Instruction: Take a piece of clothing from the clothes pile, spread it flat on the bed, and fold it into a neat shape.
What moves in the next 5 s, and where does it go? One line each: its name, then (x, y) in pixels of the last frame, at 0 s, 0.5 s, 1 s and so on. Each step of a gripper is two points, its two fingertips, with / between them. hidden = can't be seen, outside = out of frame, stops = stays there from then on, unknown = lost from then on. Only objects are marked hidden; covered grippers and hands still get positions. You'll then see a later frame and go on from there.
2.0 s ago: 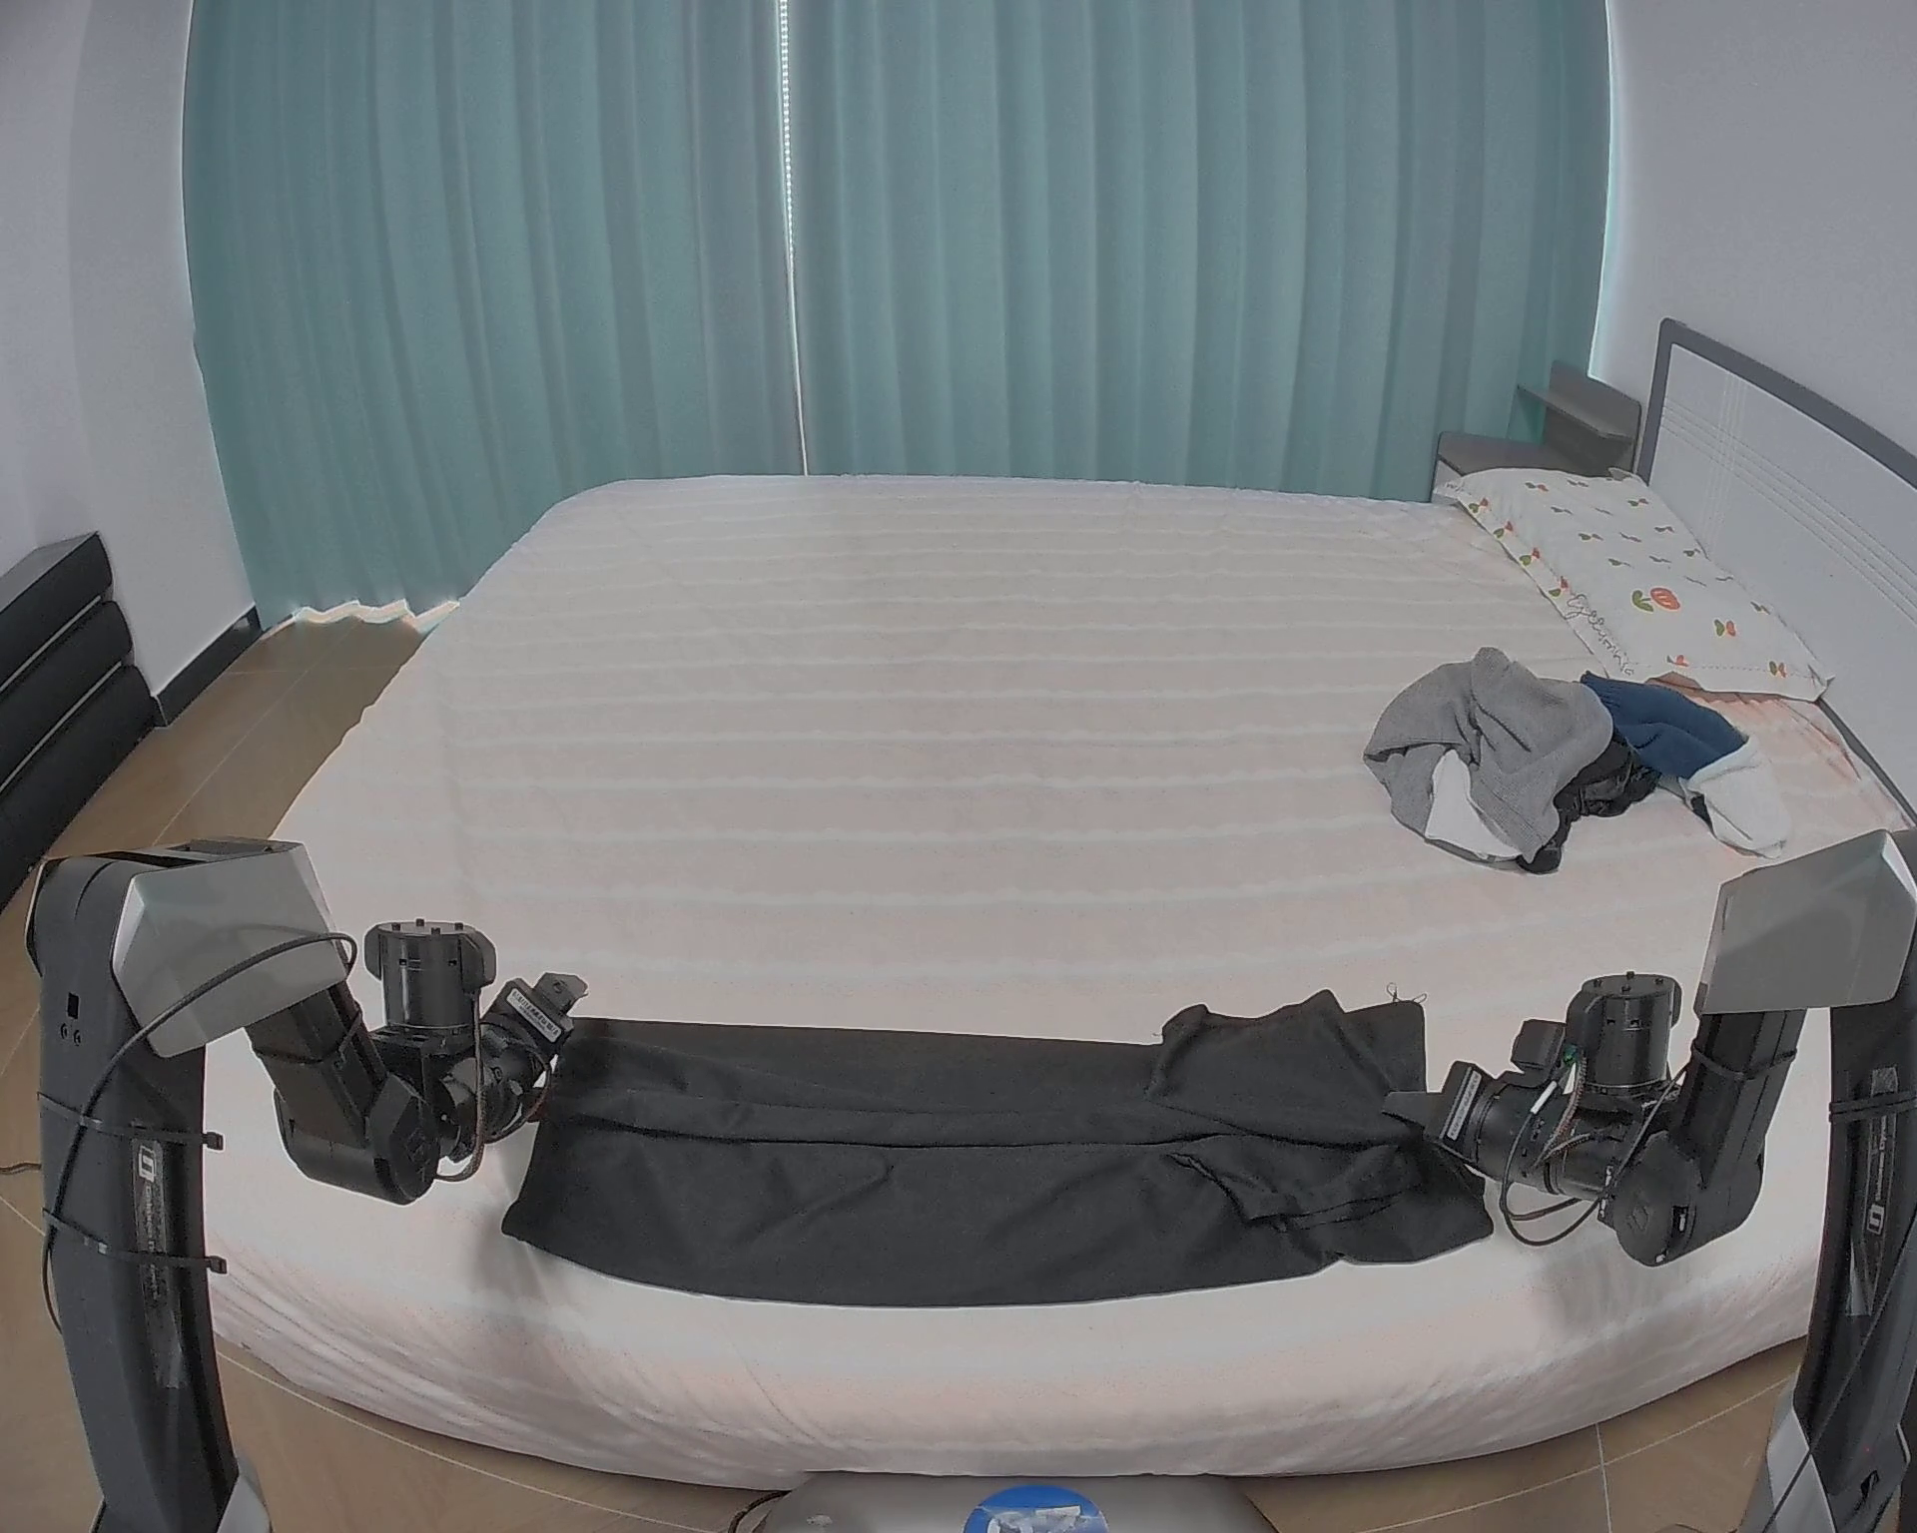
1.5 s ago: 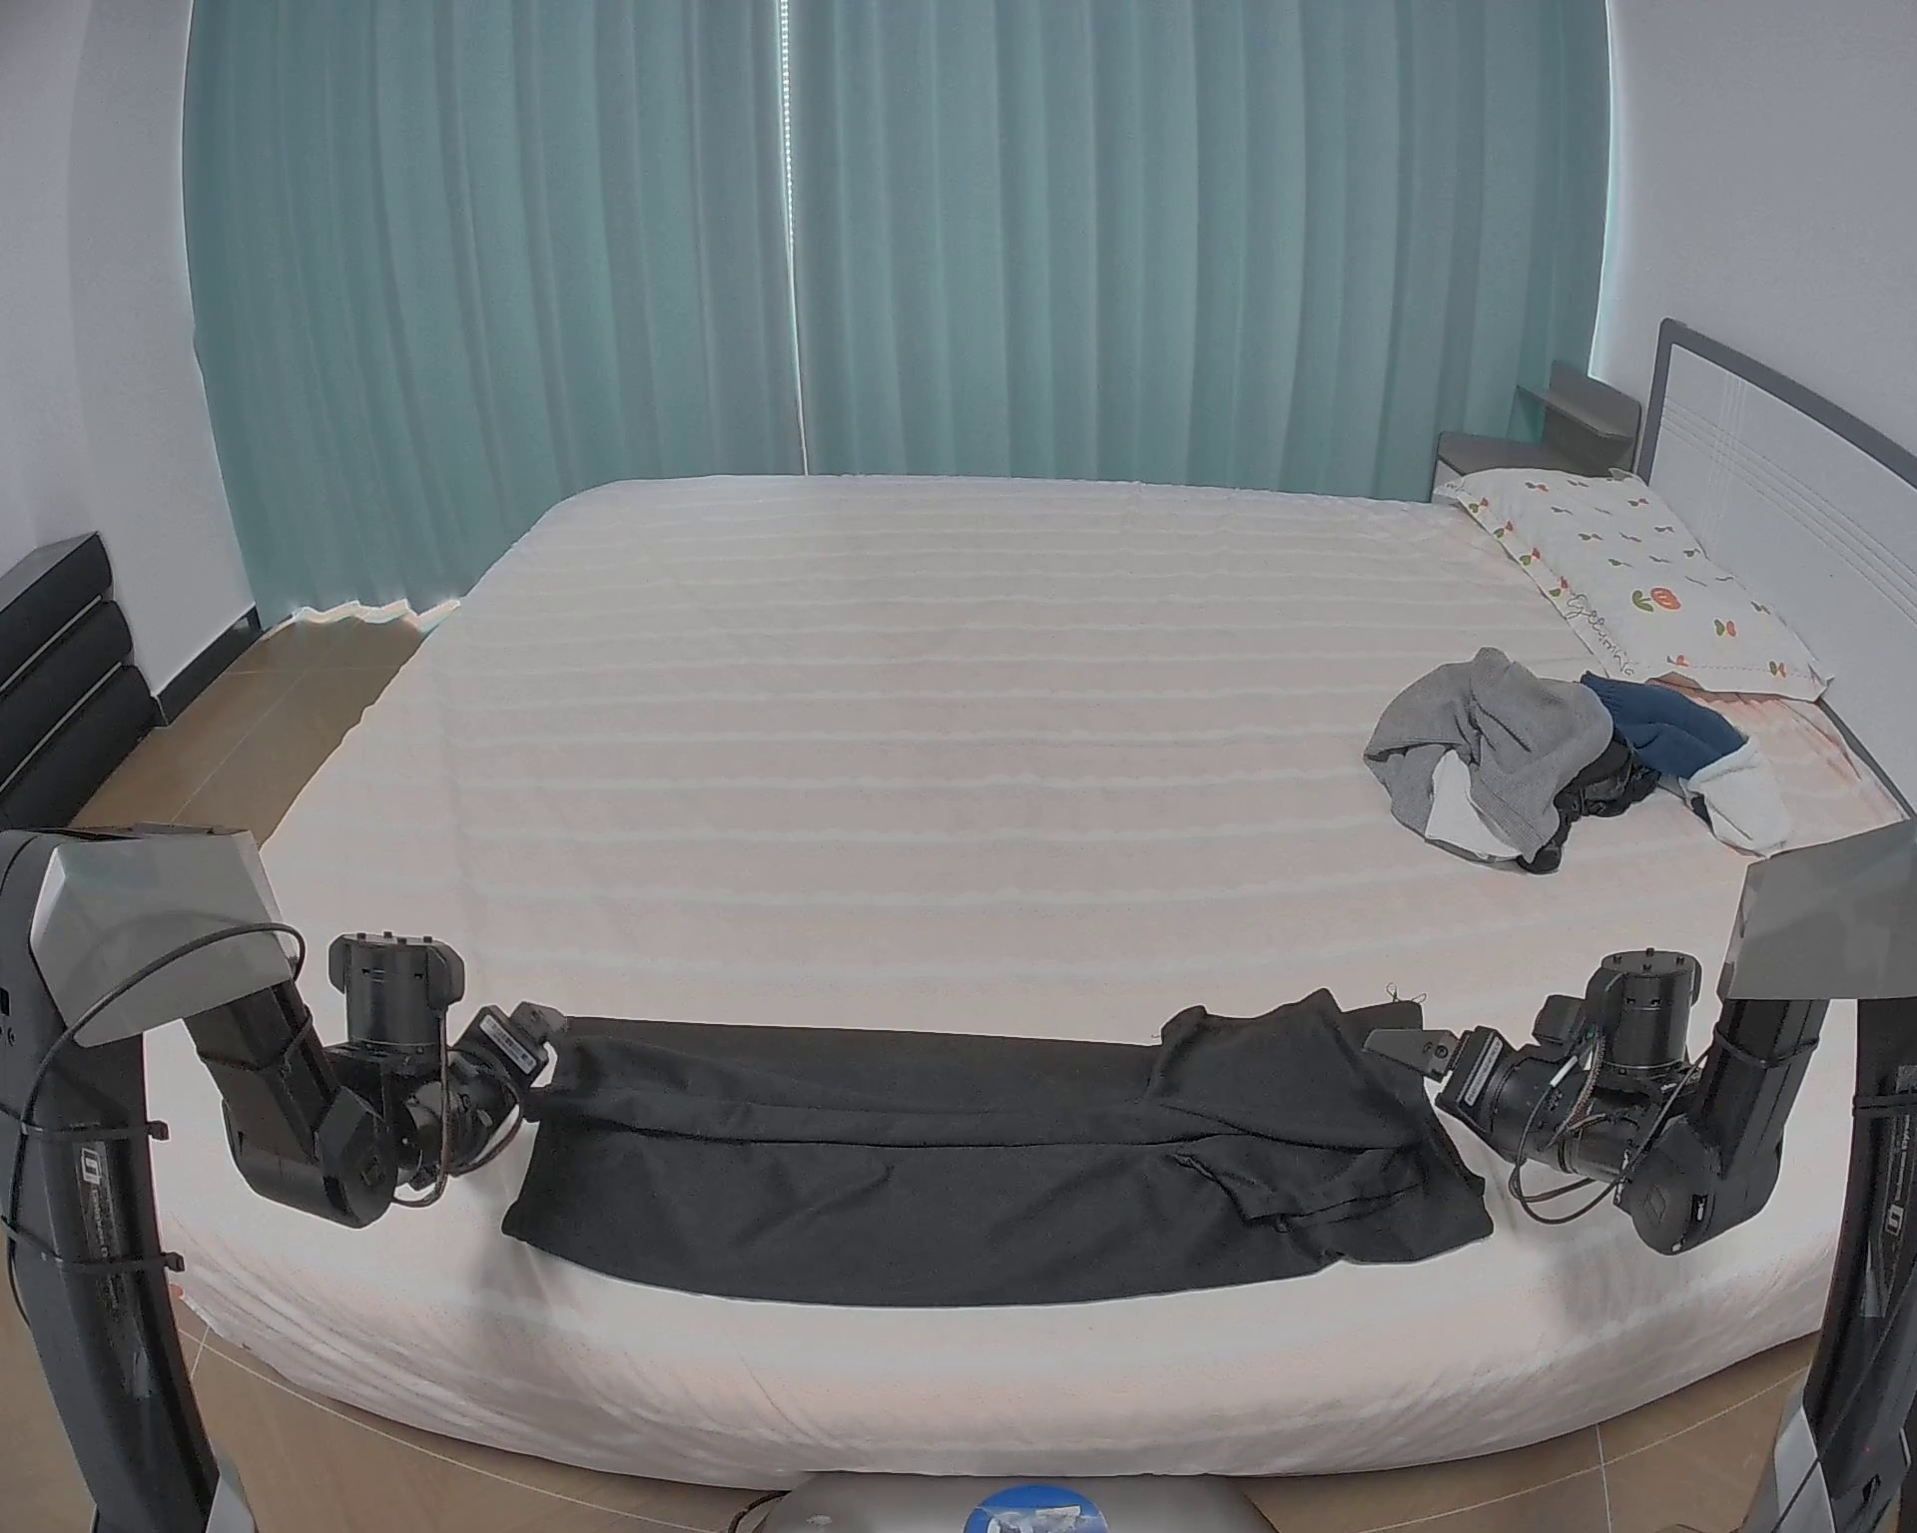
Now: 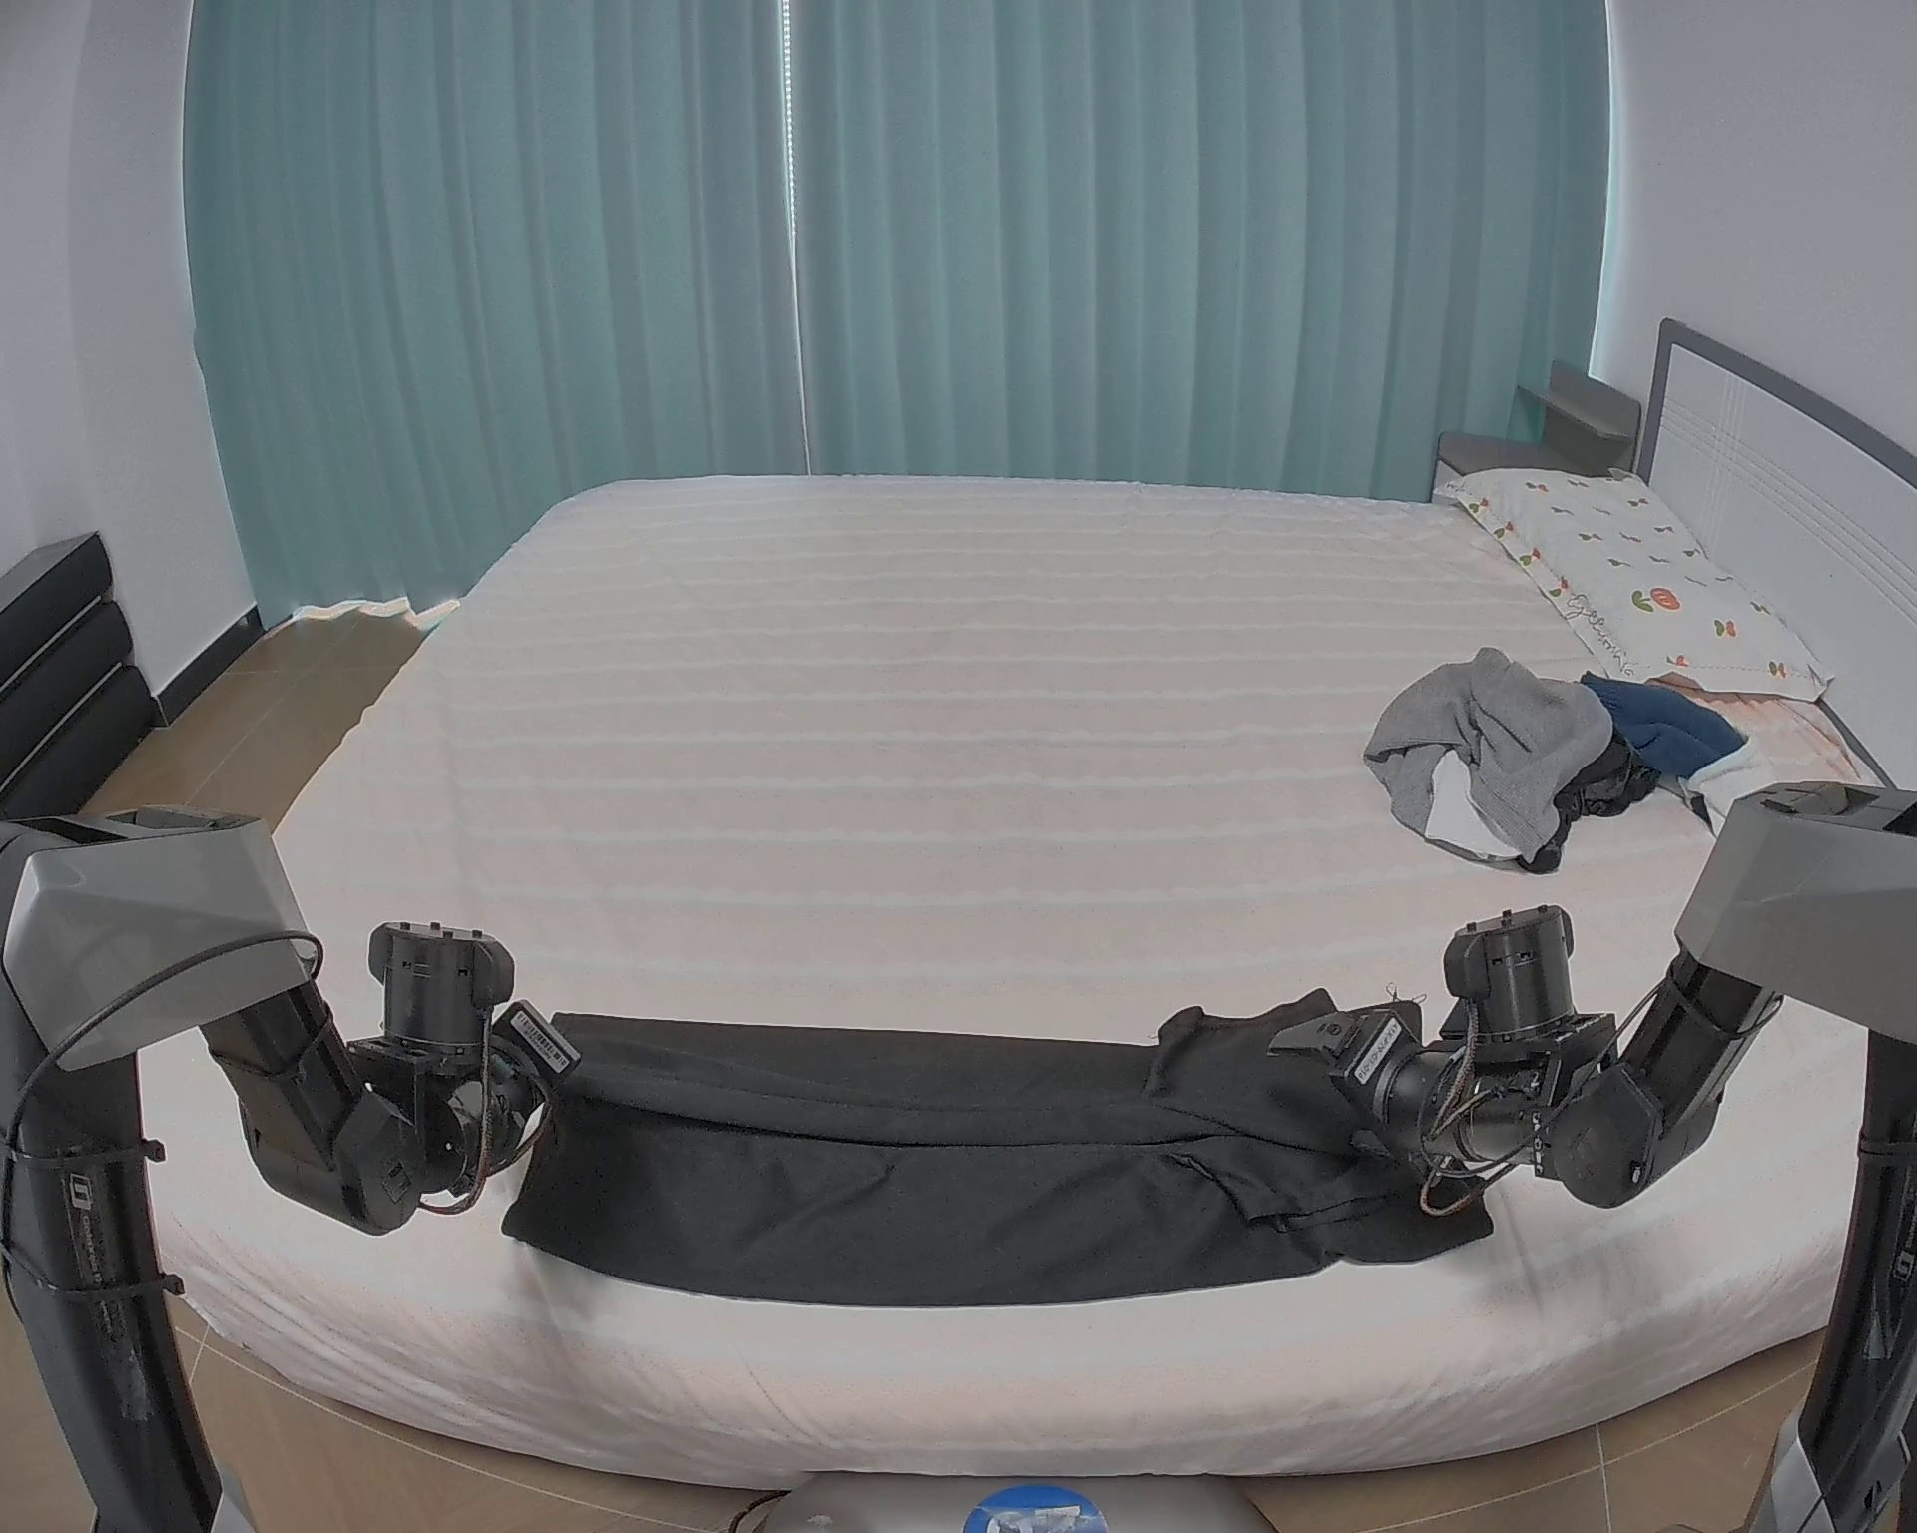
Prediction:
robot's left gripper: (530, 1068)/(535, 1063) (533, 1056)/(538, 1051) (532, 1052)/(537, 1047) (533, 1028)/(537, 1022) (528, 946)/(532, 941) (531, 1089)/(537, 1085) (492, 1135)/(595, 1075) (484, 1096)/(581, 1025) (508, 1097)/(598, 1019) stops
robot's right gripper: (1282, 1032)/(1357, 1122) (1261, 1055)/(1341, 1143) (1300, 1094)/(1305, 1099) (1320, 1029)/(1324, 1034) (1343, 951)/(1345, 956) (1330, 1084)/(1335, 1088) (1293, 1046)/(1382, 1113) (1301, 1030)/(1395, 1107) (1297, 1115)/(1375, 1203) (1305, 1131)/(1380, 1218) (1335, 1184)/(1340, 1189)

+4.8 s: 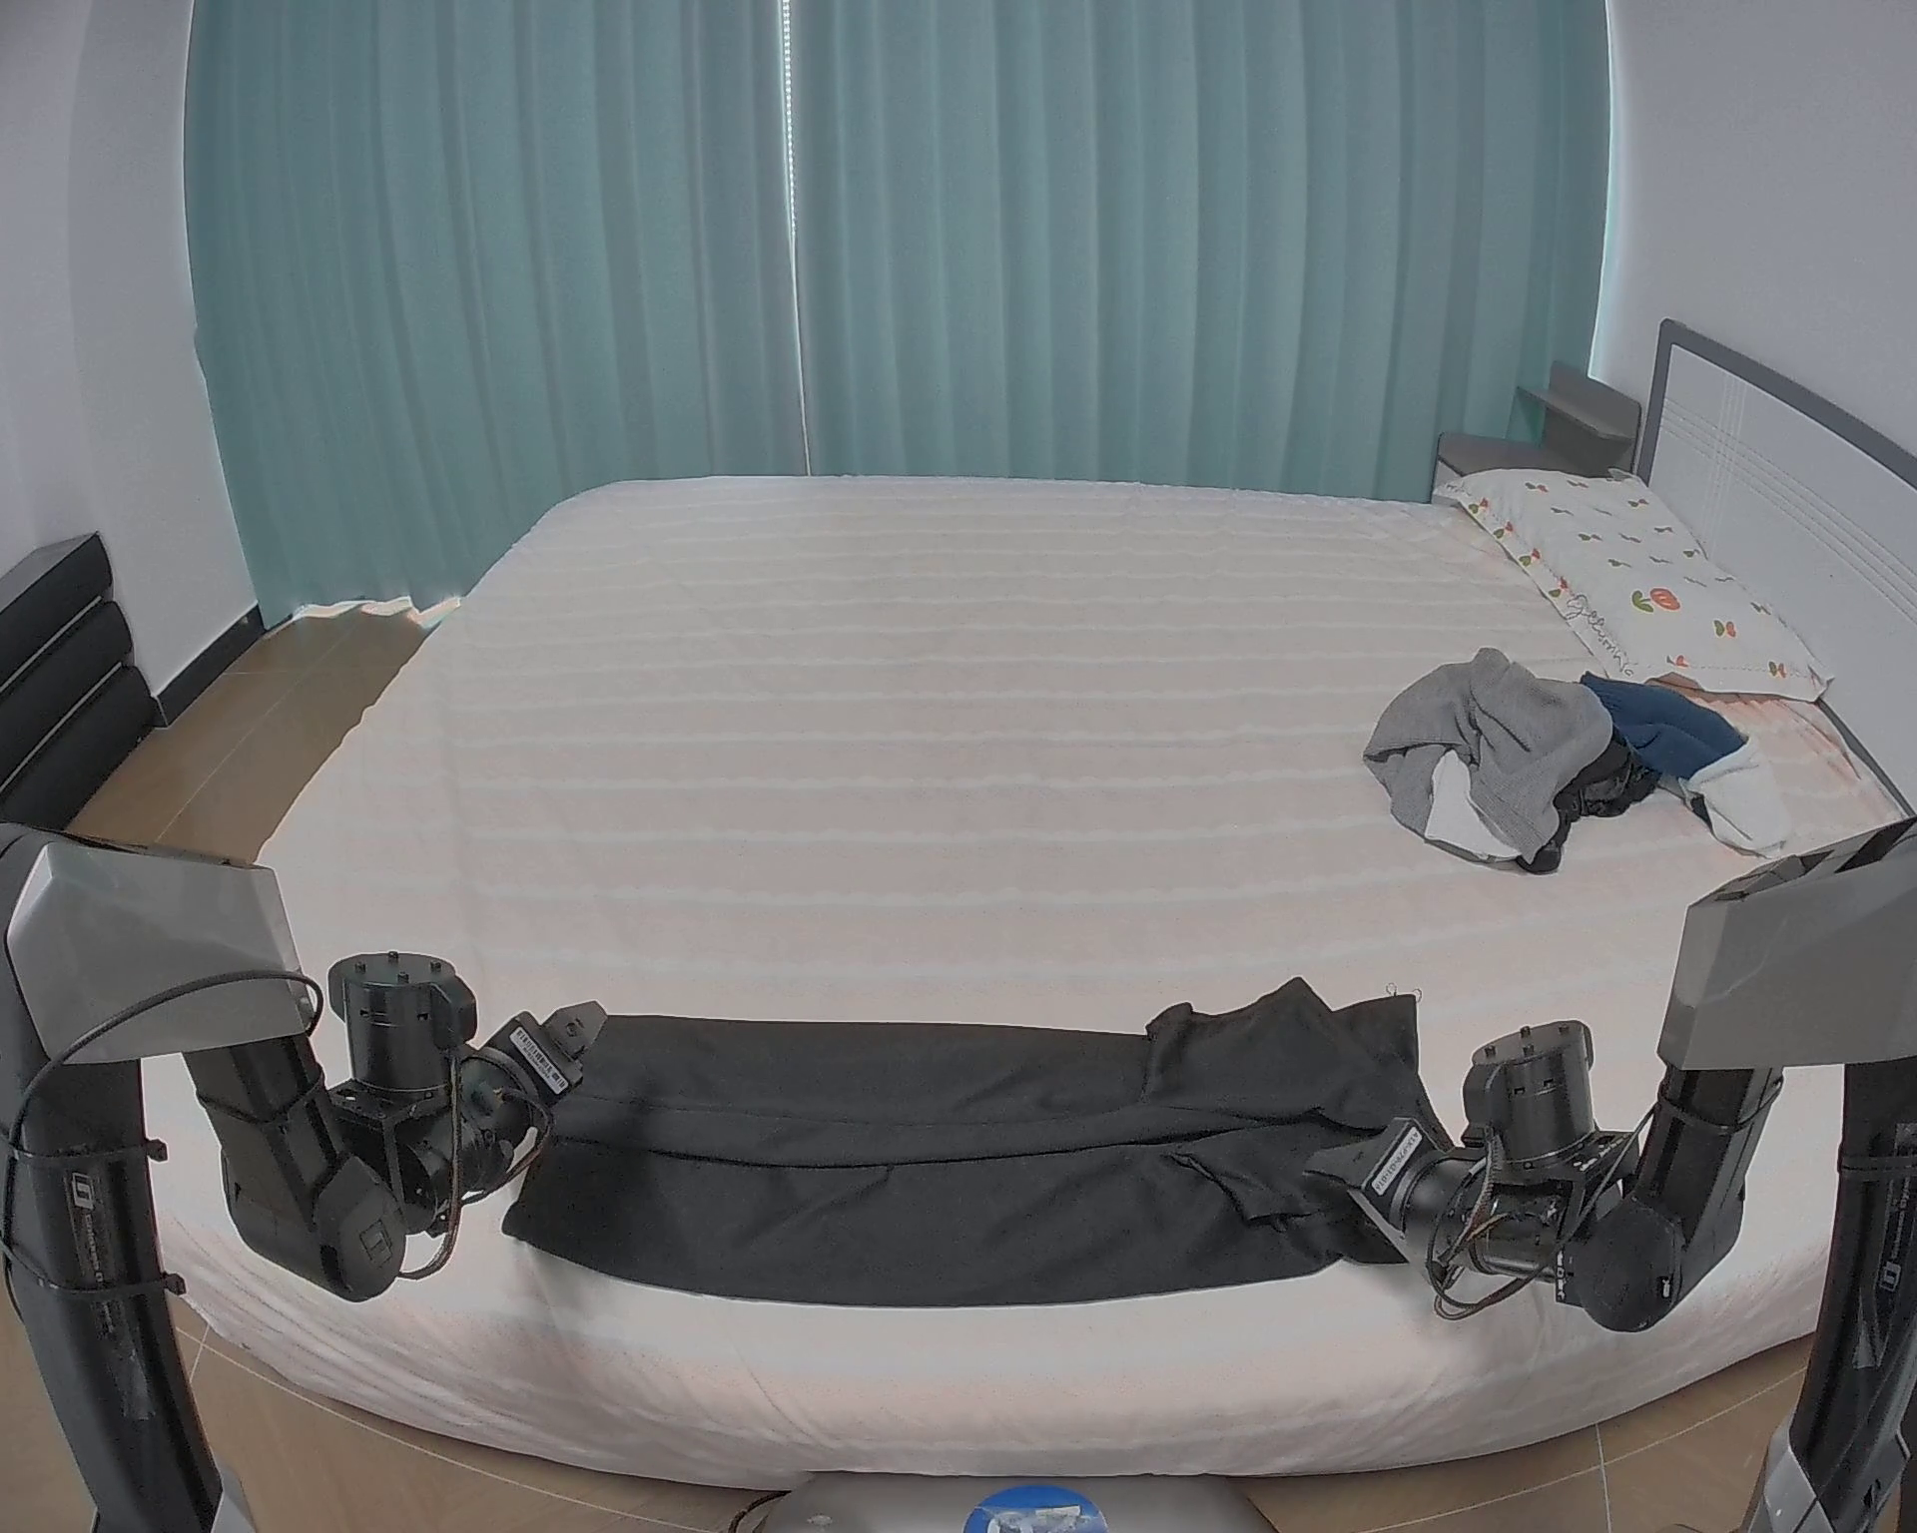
black garment: (995, 1153) (995, 1153) (995, 1153) (995, 1153) (995, 1153) (995, 1153) (995, 1153) (995, 1153) (995, 1152) (999, 1133) (1003, 1115)
robot's left gripper: (507, 1095)/(596, 1016) (505, 1098)/(593, 1020) (493, 1090)/(579, 1010) (507, 1109)/(599, 1031) (524, 1061)/(621, 1007) (525, 1109)/(627, 1072) (533, 1118)/(631, 1092) (571, 1104)/(578, 1102) (566, 1086)/(572, 1084) (571, 1061)/(577, 1058) (594, 1038)/(601, 1035)
robot's right gripper: (1316, 1149)/(1363, 1202) (1332, 1198)/(1337, 1203) (1325, 1198)/(1356, 1229) (1324, 1148)/(1398, 1235) (1323, 1176)/(1401, 1256) (1312, 1188)/(1390, 1265) (1304, 1194)/(1384, 1270) (1307, 1184)/(1385, 1261) (1352, 1115)/(1419, 1201) (1389, 1063)/(1445, 1155) (1384, 1072)/(1441, 1163)

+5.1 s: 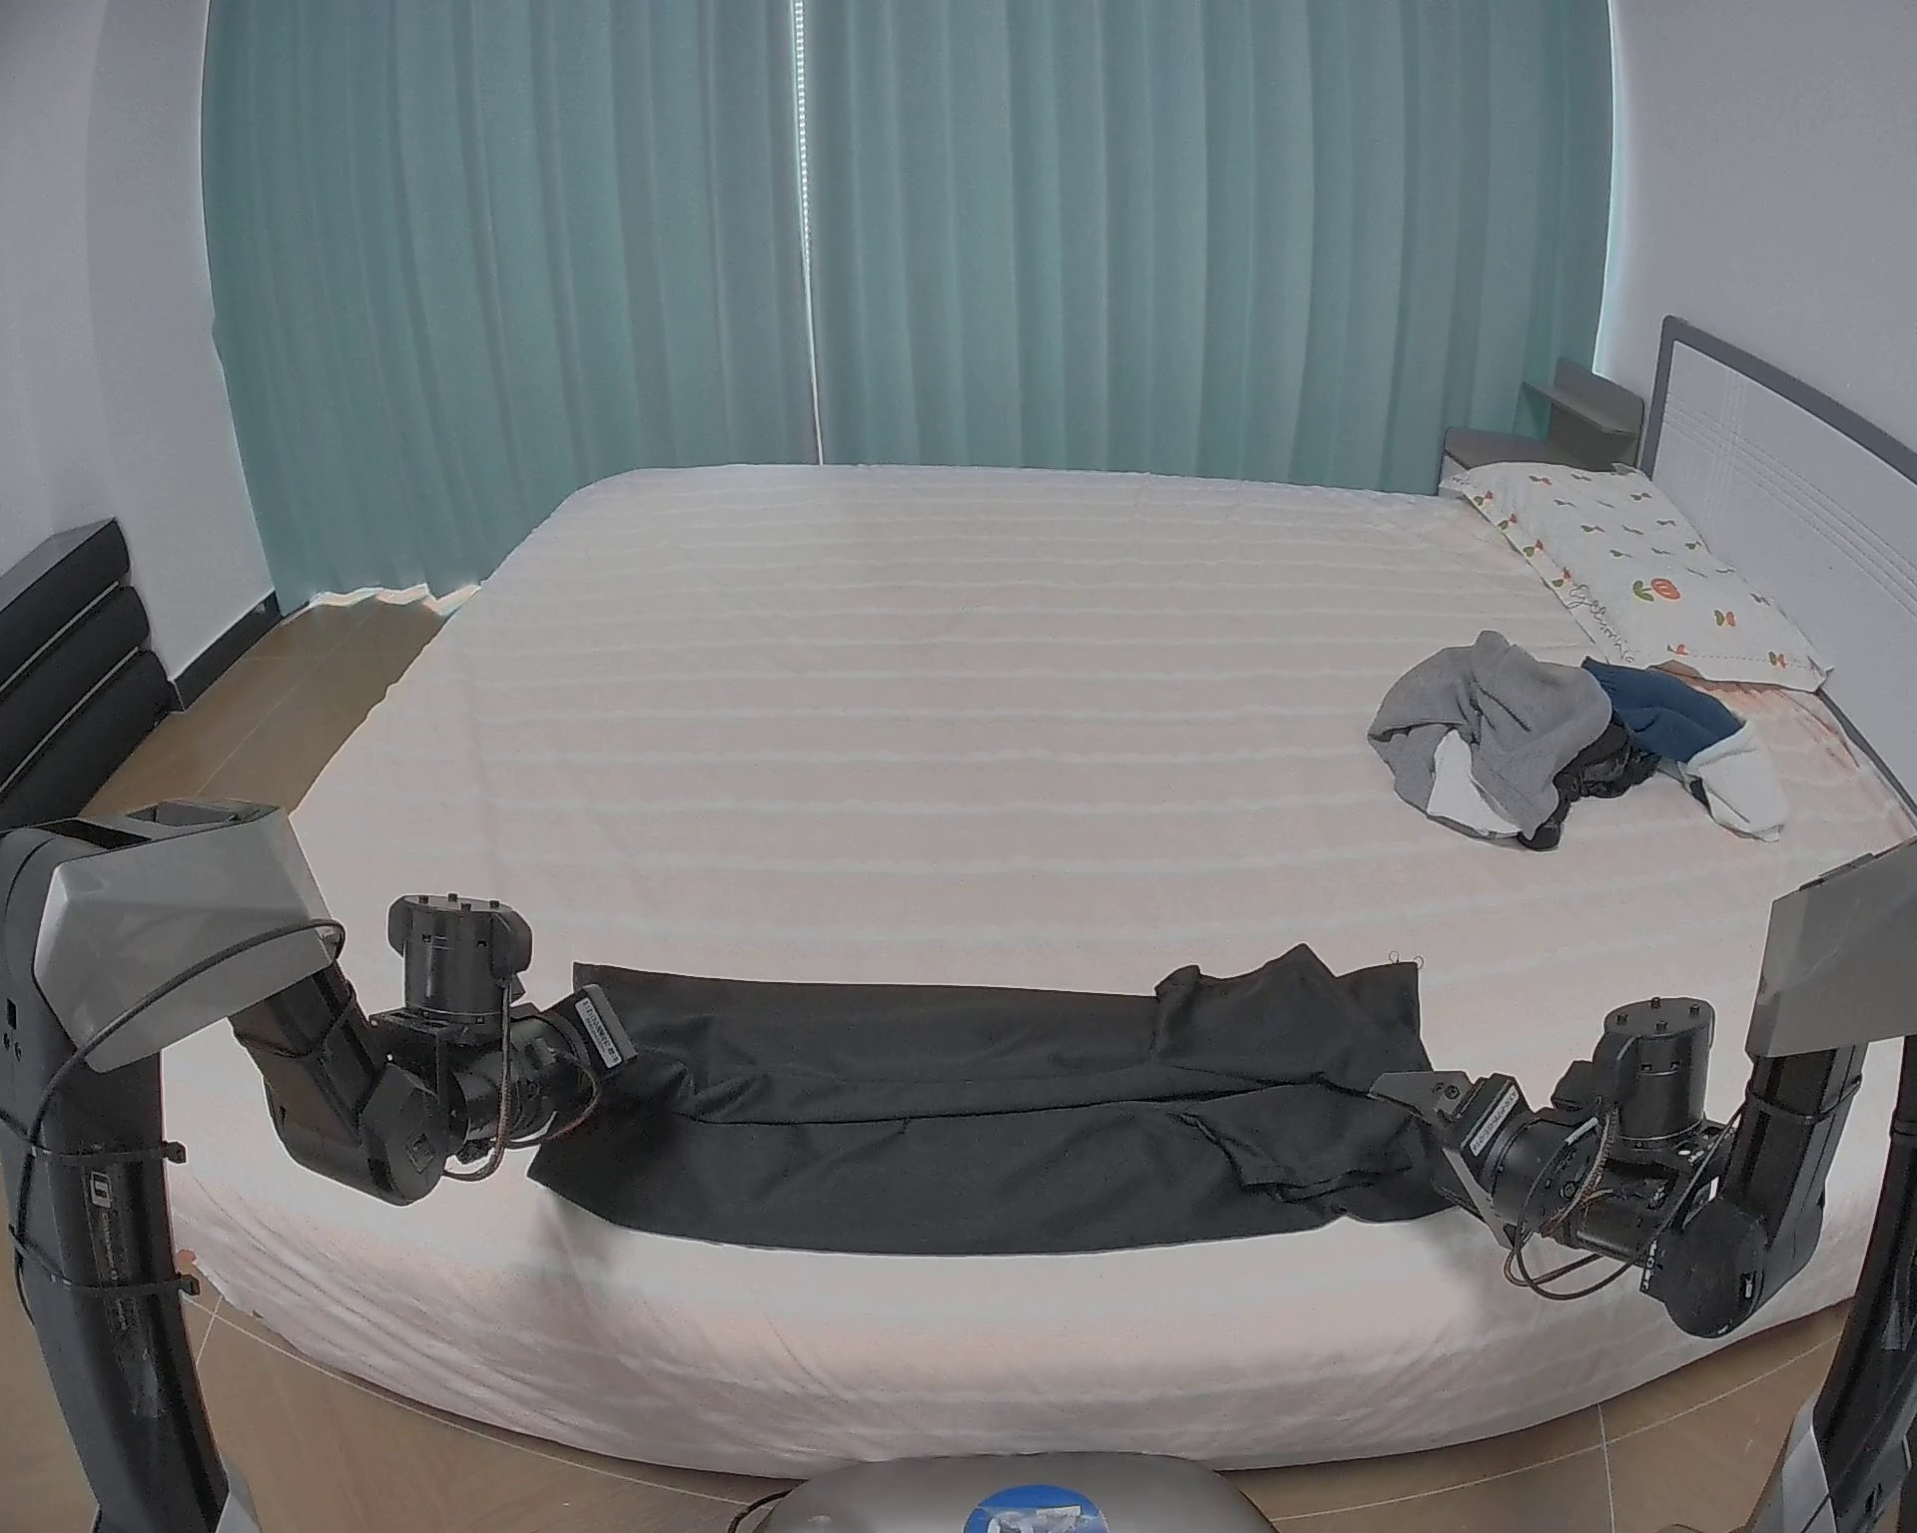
black garment: (1003, 1111) (977, 1111) (943, 1120) (882, 1122) (829, 1134) (827, 1144) (829, 1132) (851, 1087) (929, 1088) (1007, 1089) (1069, 1091)
robot's left gripper: (601, 1040)/(607, 1036) (620, 1015)/(627, 1011) (721, 990)/(729, 986) (853, 965)/(862, 961) (957, 980)/(966, 976) (899, 1058)/(1040, 988) (776, 1127)/(889, 1022) (701, 1118)/(785, 995) (671, 1091)/(740, 963) (665, 1109)/(730, 988) (668, 1121)/(737, 1003)
robot's right gripper: (1384, 1074)/(1440, 1166) (1373, 1094)/(1431, 1183) (1370, 1101)/(1429, 1189) (1360, 1109)/(1420, 1197) (1356, 1112)/(1417, 1198) (1351, 1119)/(1414, 1204) (1349, 1119)/(1412, 1203) (1301, 1123)/(1386, 1188) (1210, 1021)/(1313, 1085) (1118, 988)/(1246, 1021) (1142, 1011)/(1274, 1022)

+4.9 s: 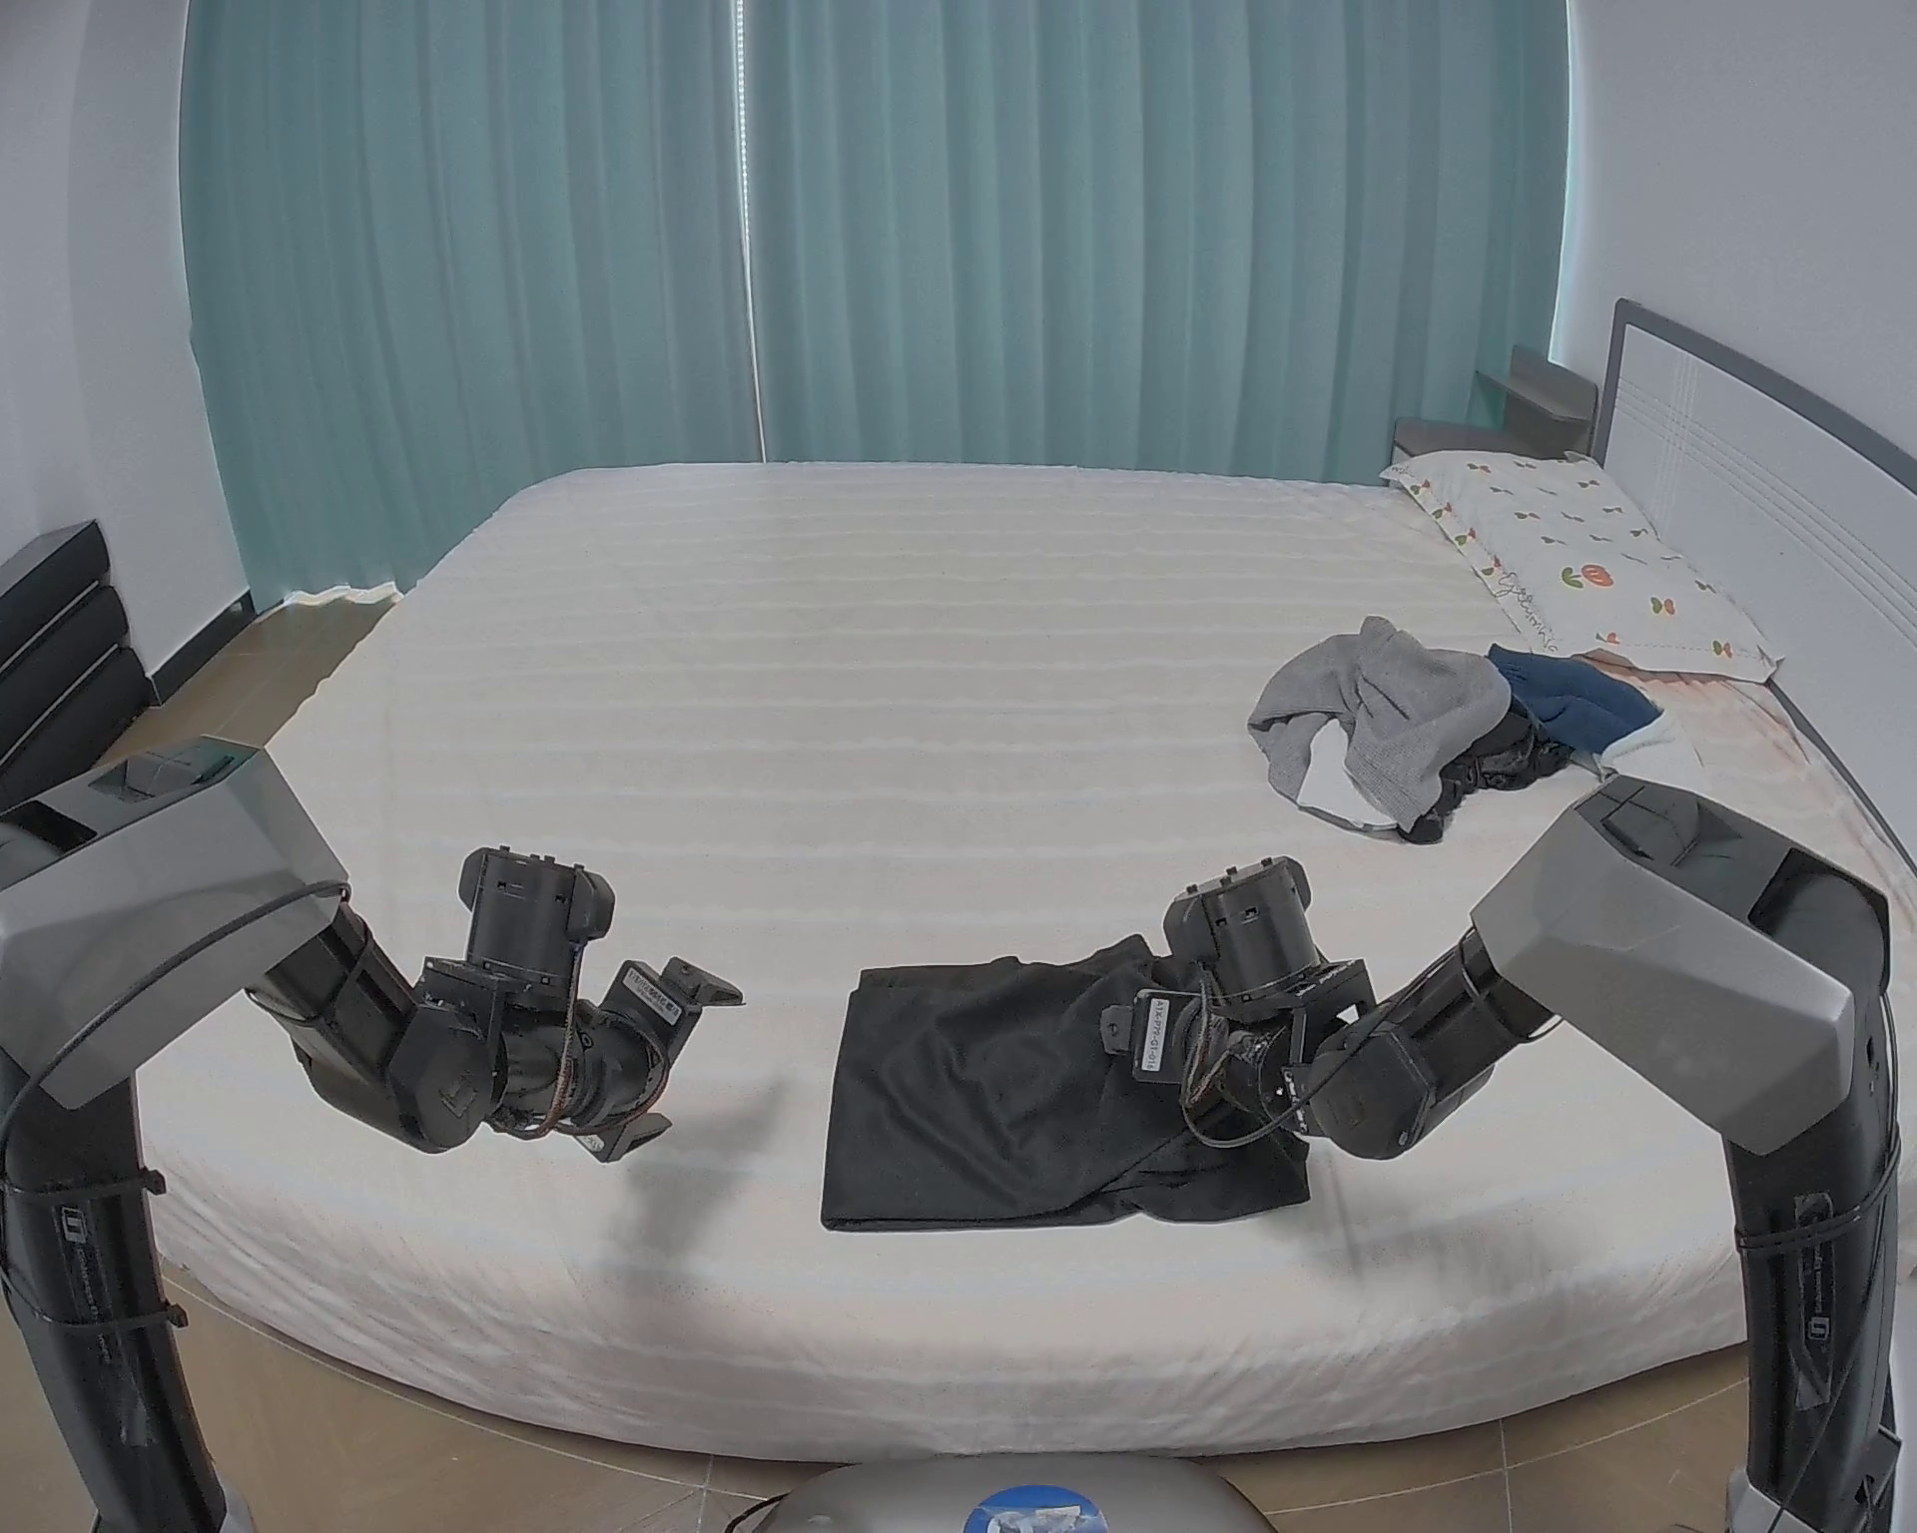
black garment: (1069, 1090) (1069, 1095) (1069, 1099) (1069, 1099) (1069, 1099) (1077, 1101) (1083, 1113) (1086, 1149) (1089, 1168) stops
robot's right gripper: (1126, 999)/(1258, 1014) (1202, 1066)/(1334, 1069) (1289, 1127)/(1423, 1126) (1239, 1071)/(1359, 1117) (1296, 1114)/(1314, 1123) (1341, 1162)/(1346, 1164) (1290, 1095)/(1395, 1140) (1263, 956)/(1347, 1025) (1263, 991)/(1306, 1028) (1324, 1001)/(1328, 1005) (1330, 999)/(1335, 1003)

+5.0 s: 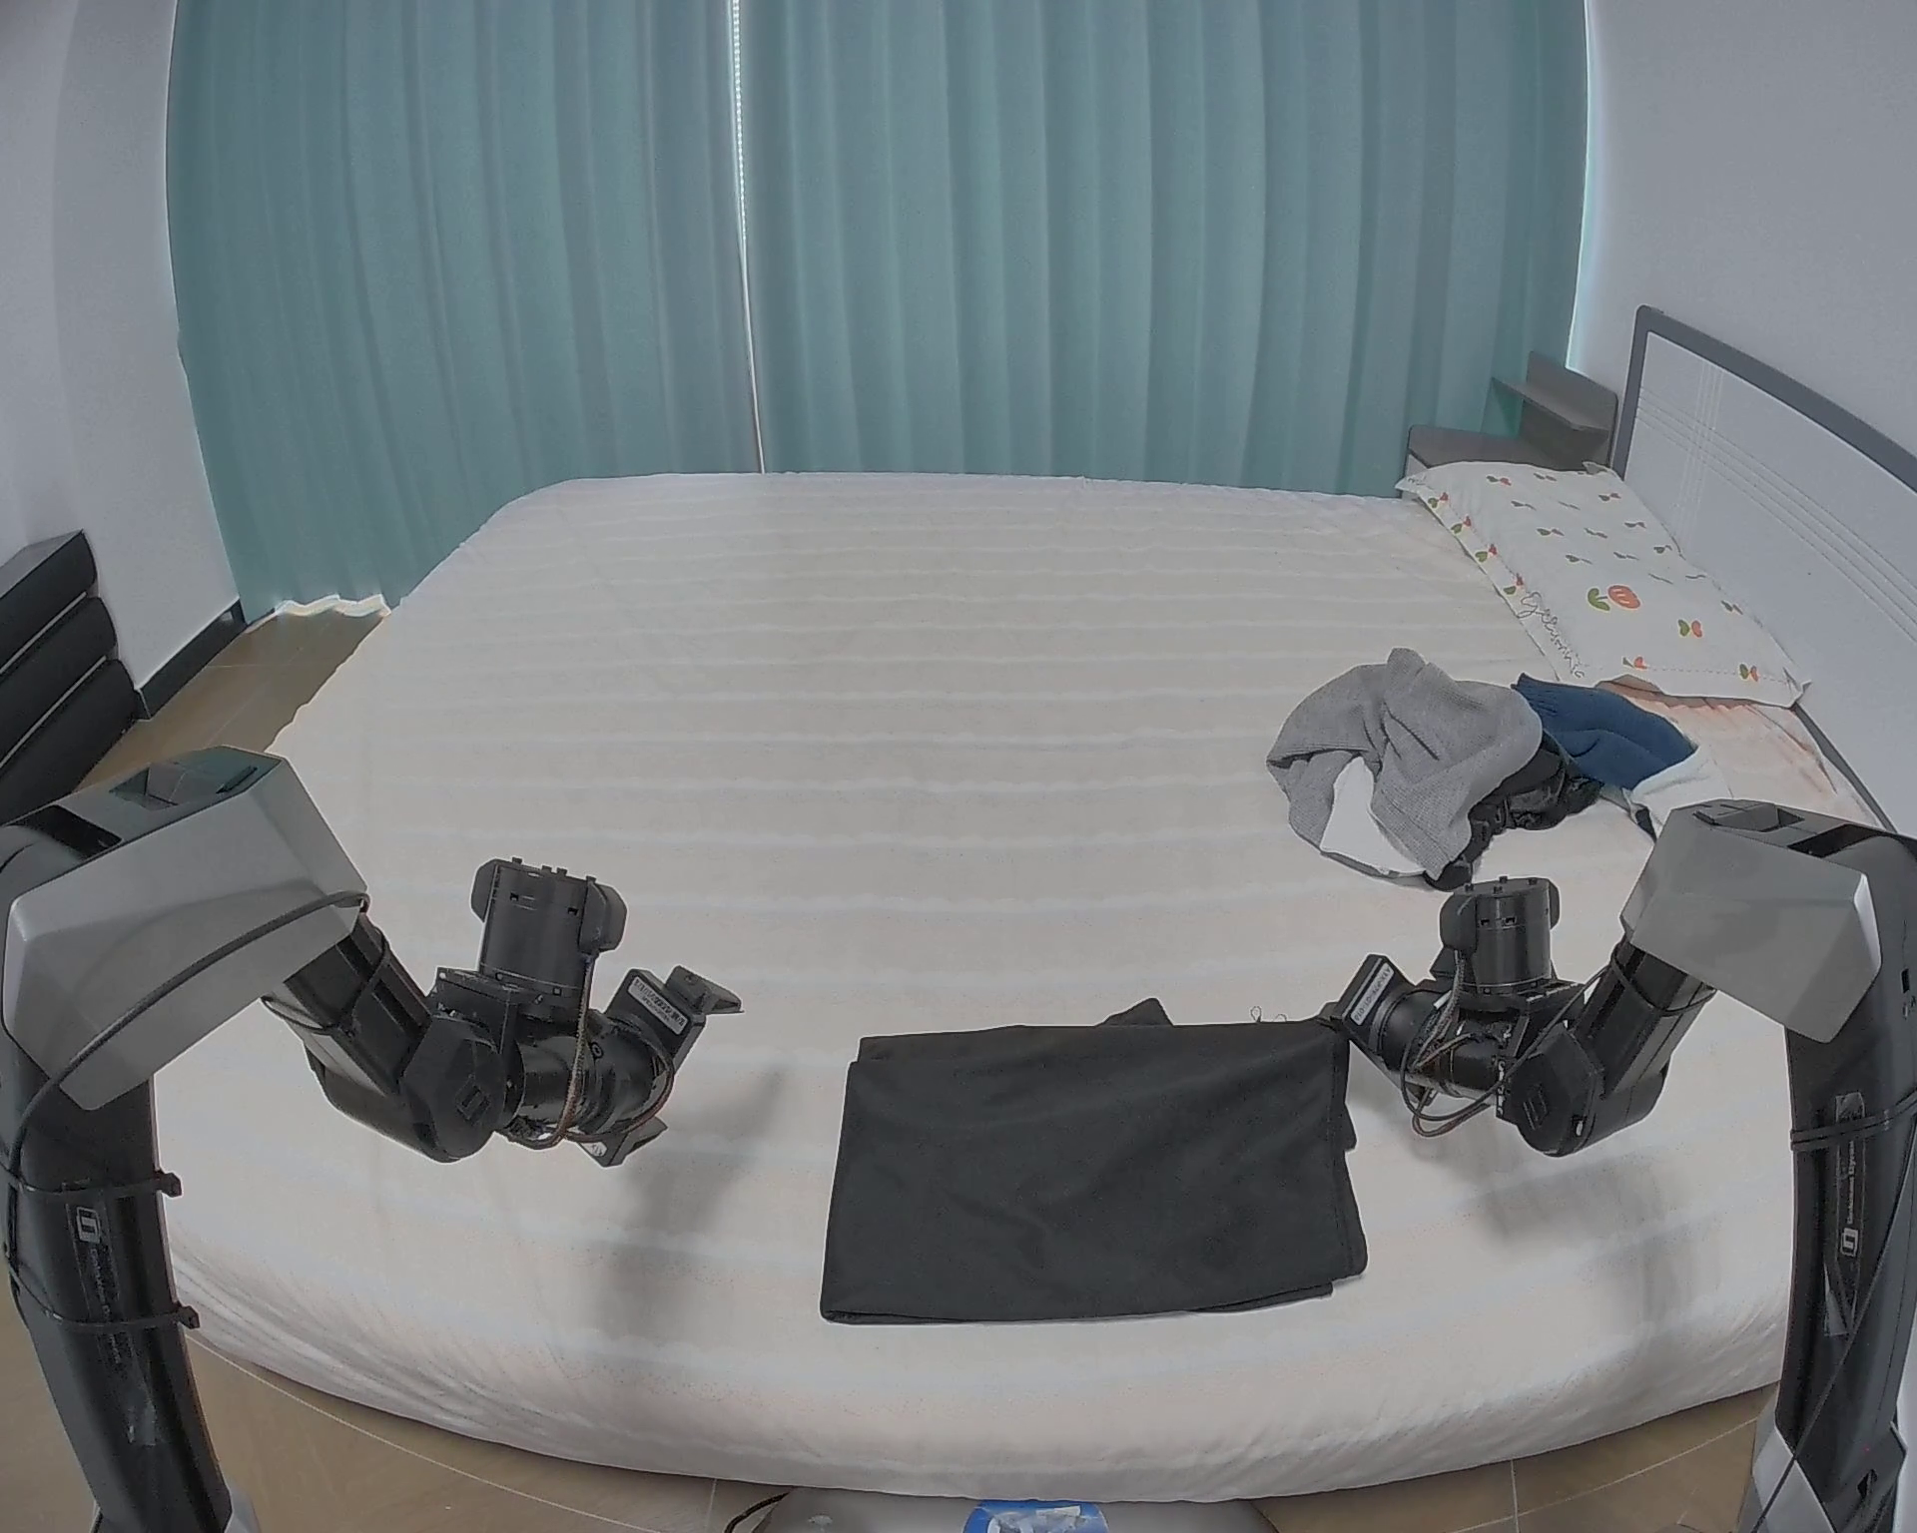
black garment: (1093, 1171) (1093, 1171) (1090, 1144) (1084, 1099) (1084, 1084) (1084, 1084) (1084, 1084) (1087, 1115) stops
robot's right gripper: (1330, 999)/(1335, 1003) (1309, 983)/(1373, 1047) (1289, 1062)/(1377, 1114) (1282, 1108)/(1362, 1143) (1325, 1150)/(1330, 1152) (1327, 1147)/(1343, 1151) (1302, 1021)/(1385, 1079) (1289, 938)/(1357, 1017) (1310, 982)/(1313, 986) (1325, 975)/(1329, 980) (1340, 979)/(1343, 983)

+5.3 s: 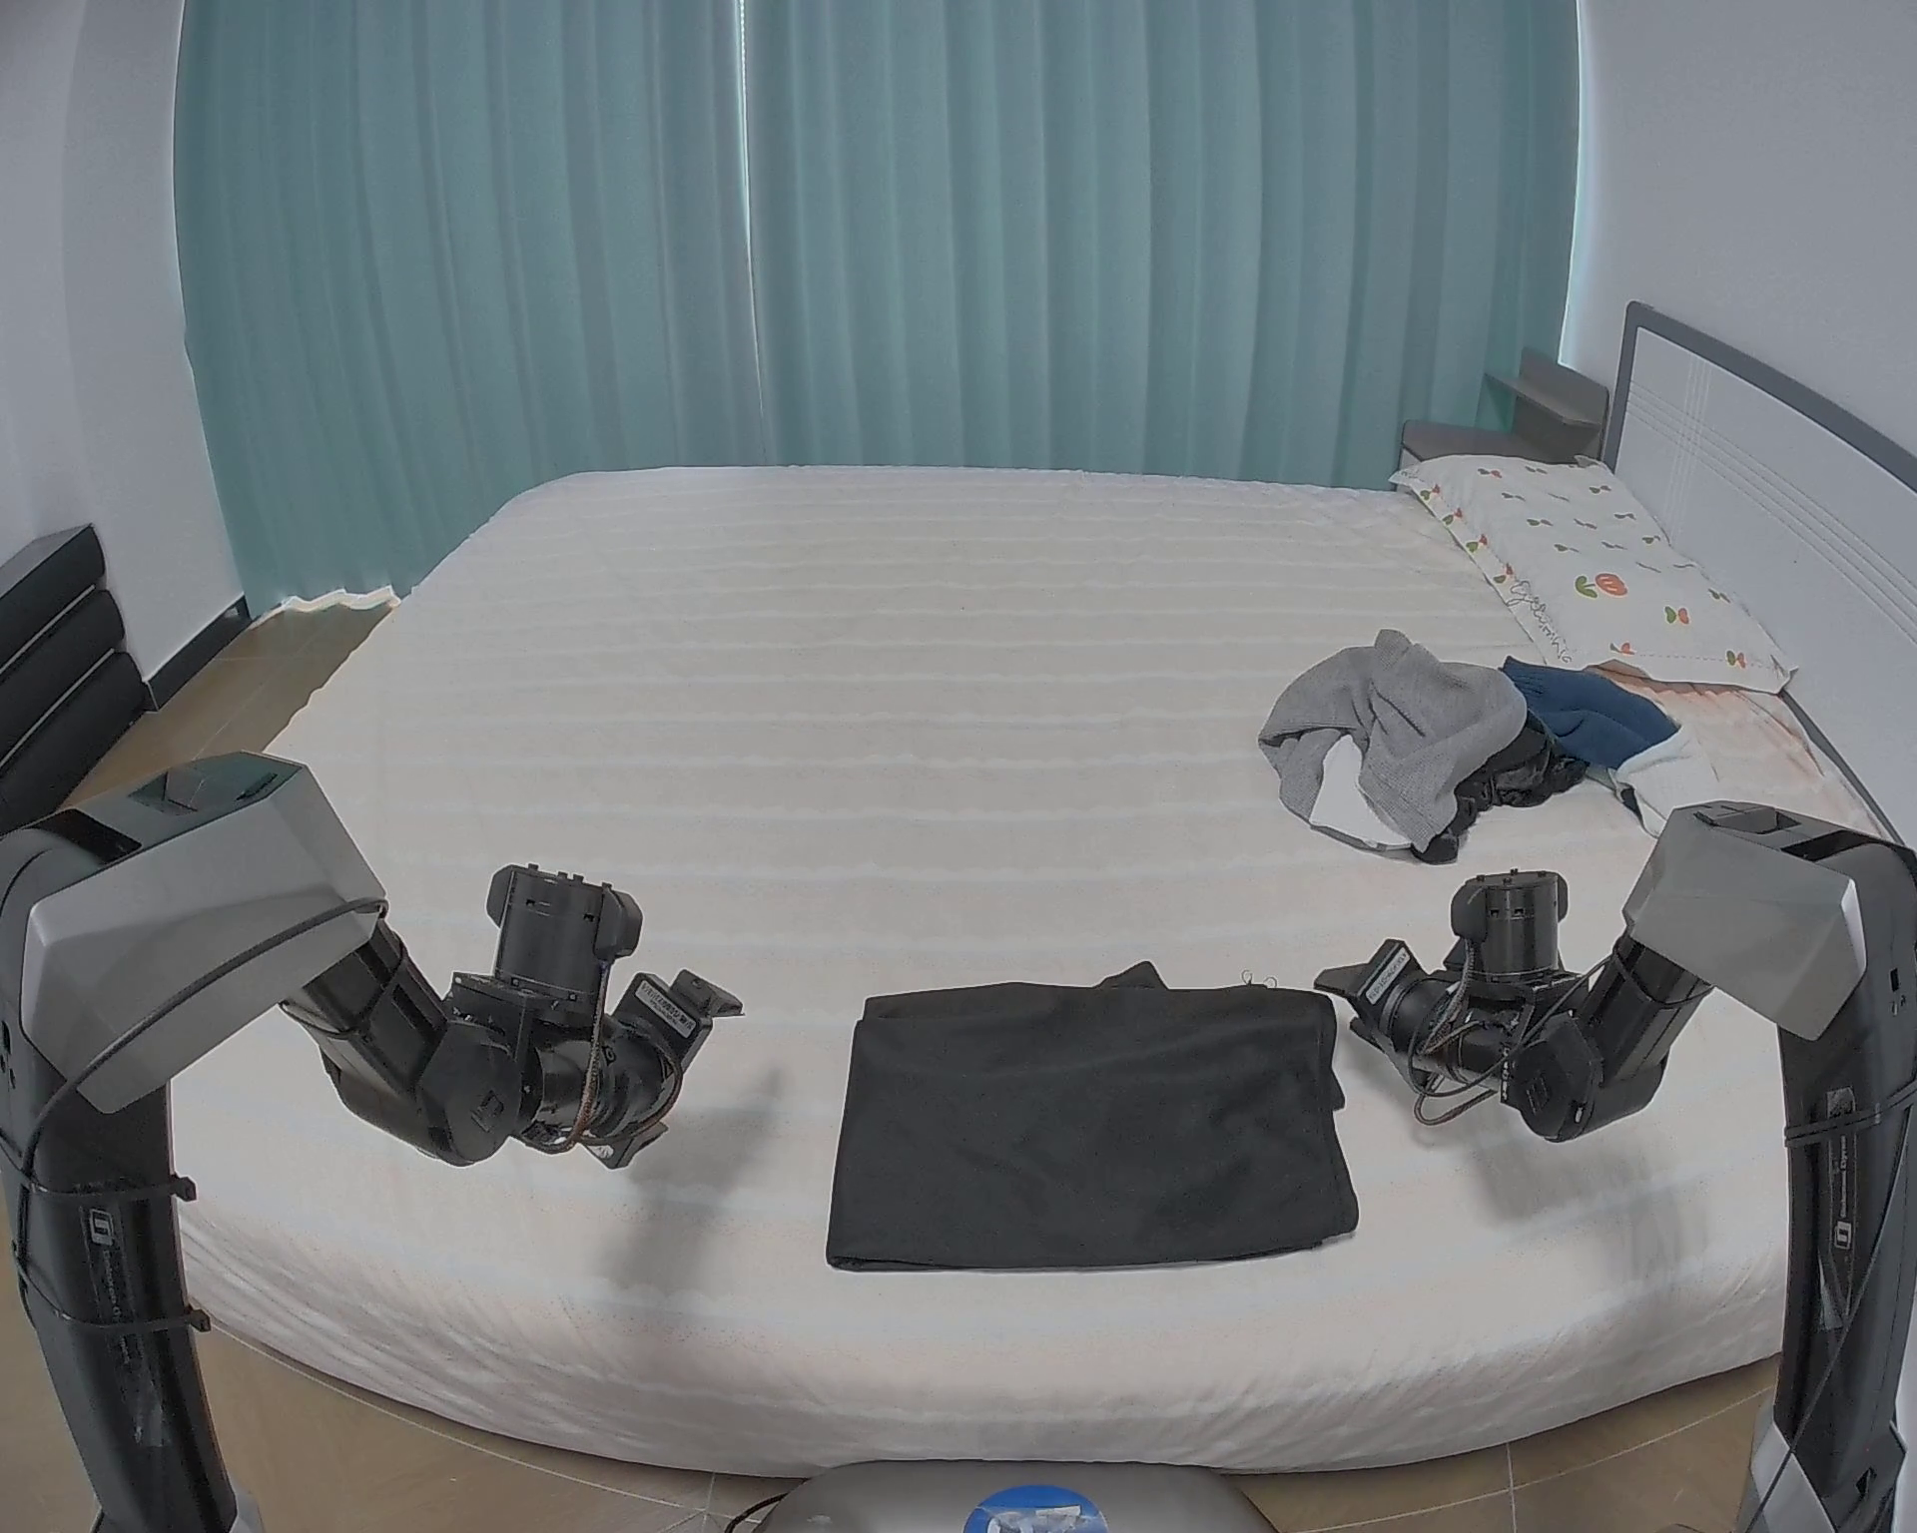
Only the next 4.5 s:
black garment: (1090, 1126) (1087, 1129) (1009, 1135) (1003, 1144) stops
robot's left gripper: (661, 1124)/(734, 1011) (676, 1115)/(748, 1000) (705, 1128)/(783, 1016) (698, 1128)/(800, 1048) (717, 1137)/(825, 1096) (729, 1146)/(837, 1107) (772, 1135)/(779, 1131) (750, 1141)/(758, 1137) (744, 1127)/(751, 1123) (741, 1124)/(748, 1120)
robot's right gripper: (1325, 967)/(1358, 1011) (1336, 927)/(1394, 1016) (1326, 941)/(1385, 1031) (1315, 953)/(1374, 1042) (1311, 959)/(1370, 1047) stops

